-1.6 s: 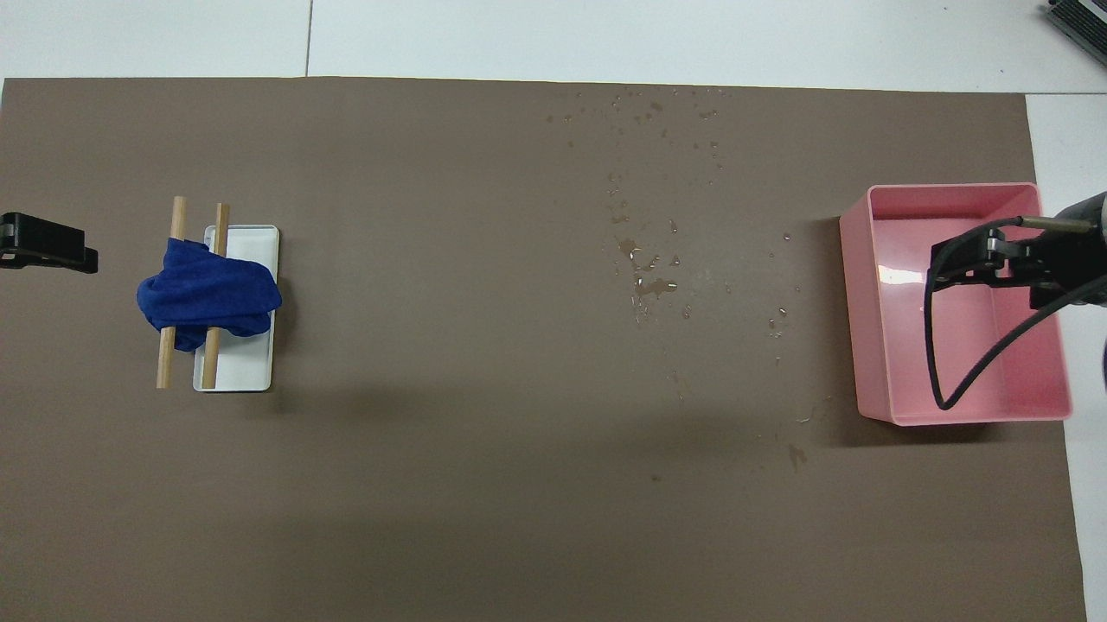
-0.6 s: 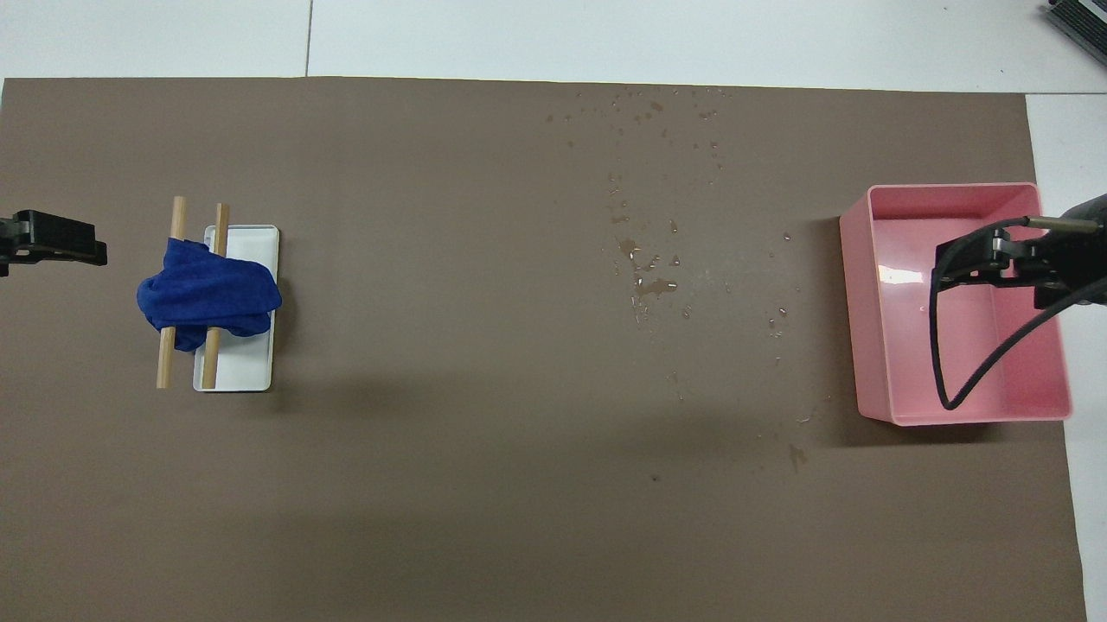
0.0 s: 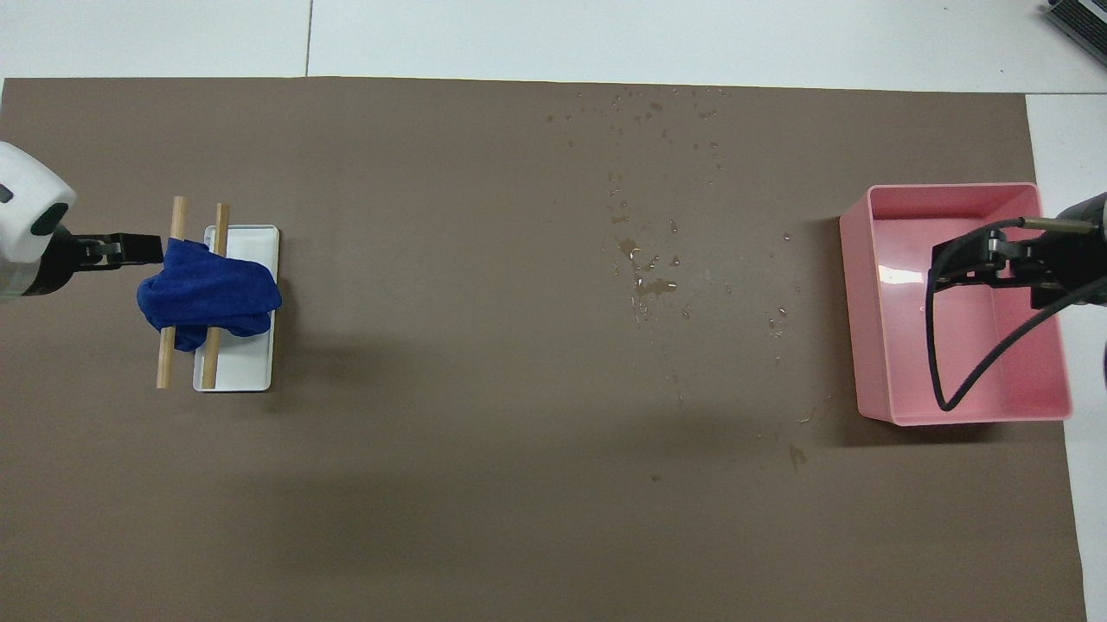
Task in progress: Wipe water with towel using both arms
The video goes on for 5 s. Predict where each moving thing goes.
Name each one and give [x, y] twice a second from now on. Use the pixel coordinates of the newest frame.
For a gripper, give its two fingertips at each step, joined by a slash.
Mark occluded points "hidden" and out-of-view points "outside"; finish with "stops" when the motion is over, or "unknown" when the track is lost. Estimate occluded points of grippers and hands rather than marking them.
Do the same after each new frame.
blue towel: [208, 294] [209, 294] [210, 293] [192, 290] [216, 304] [291, 331] [489, 335] [581, 319] [623, 314] [621, 313] [626, 300]
robot's left gripper: [153, 248]/[70, 256] [197, 272]/[125, 285] [183, 277]/[150, 282] [153, 268]/[137, 269] [184, 269]/[168, 274] [290, 294]/[279, 307] [451, 304]/[446, 322] [544, 290]/[546, 309] [607, 308]/[611, 329] [603, 297]/[610, 334] [560, 250]/[578, 357]
robot's right gripper: [1032, 297]/[935, 281] [1023, 292]/[926, 277] [1023, 292]/[926, 277] [1023, 293]/[926, 277] [975, 301]/[889, 262] [813, 321]/[759, 240] [682, 338]/[661, 240] [641, 361]/[630, 266] [624, 362]/[614, 269] [613, 335]/[609, 297] [629, 298]/[627, 278]

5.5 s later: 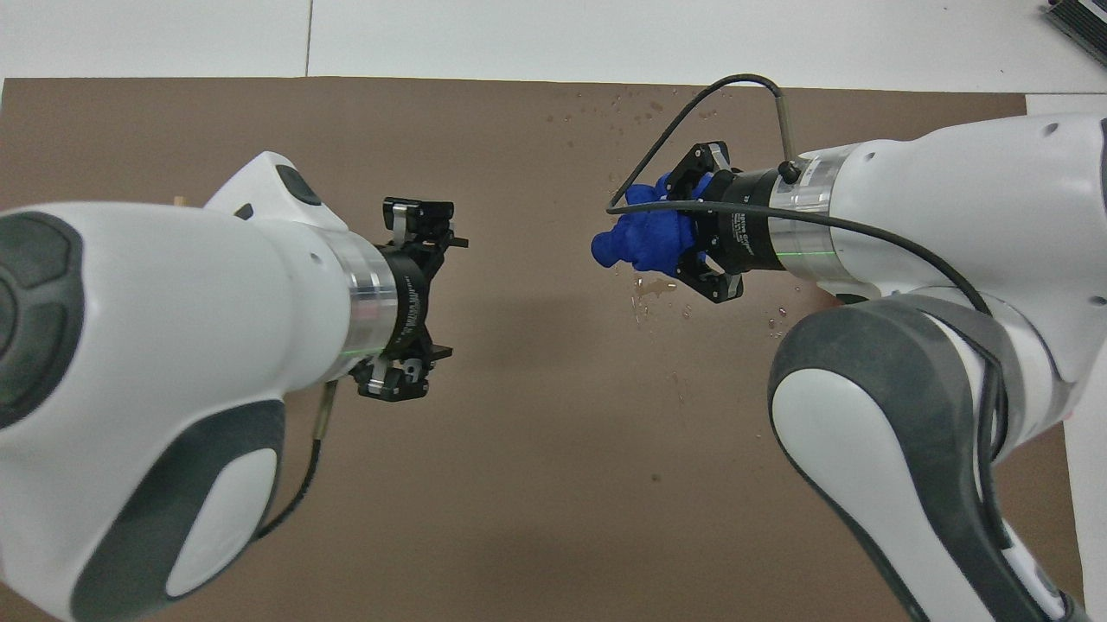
blue towel: [649, 230] [703, 130] [679, 144] [654, 162] [629, 195] [639, 207] [657, 267] [664, 328] [674, 397] [728, 387] [910, 323]
robot's left gripper: [377, 251]/[337, 341] [231, 252]/[160, 316] [114, 271]/[20, 294] [102, 276]/[9, 289] [103, 273]/[13, 276] [131, 277]/[44, 278] [142, 275]/[55, 276] [145, 274]/[57, 276] [136, 277]/[47, 273] stops
robot's right gripper: [682, 198]/[679, 181] [707, 131]/[701, 118] [671, 137]/[665, 126] [646, 169]/[640, 159] [618, 207]/[611, 197] [639, 228]/[632, 218] [654, 275]/[647, 265] [656, 343]/[648, 334] [671, 413]/[661, 404] [750, 390]/[739, 380] [925, 327]/[911, 318]

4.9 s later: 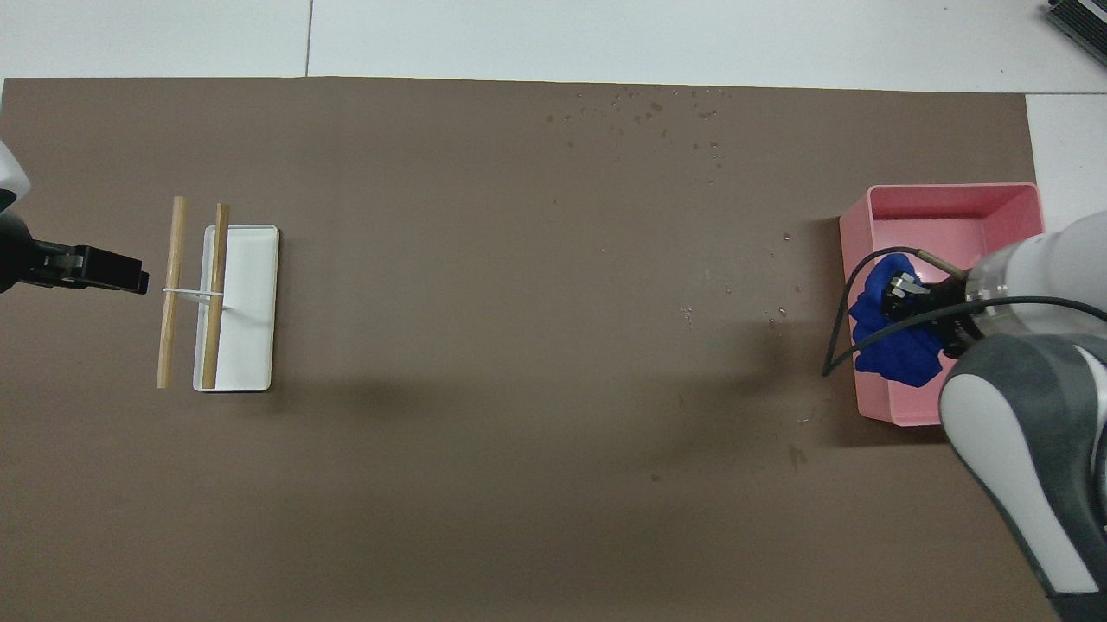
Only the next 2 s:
blue towel: [898, 323] [956, 323] [920, 341] [920, 352] [920, 352]
robot's right gripper: [893, 336]/[879, 327] [960, 334]/[946, 326] [947, 355]/[912, 336] [1008, 319]/[931, 295] [1031, 276]/[936, 259]

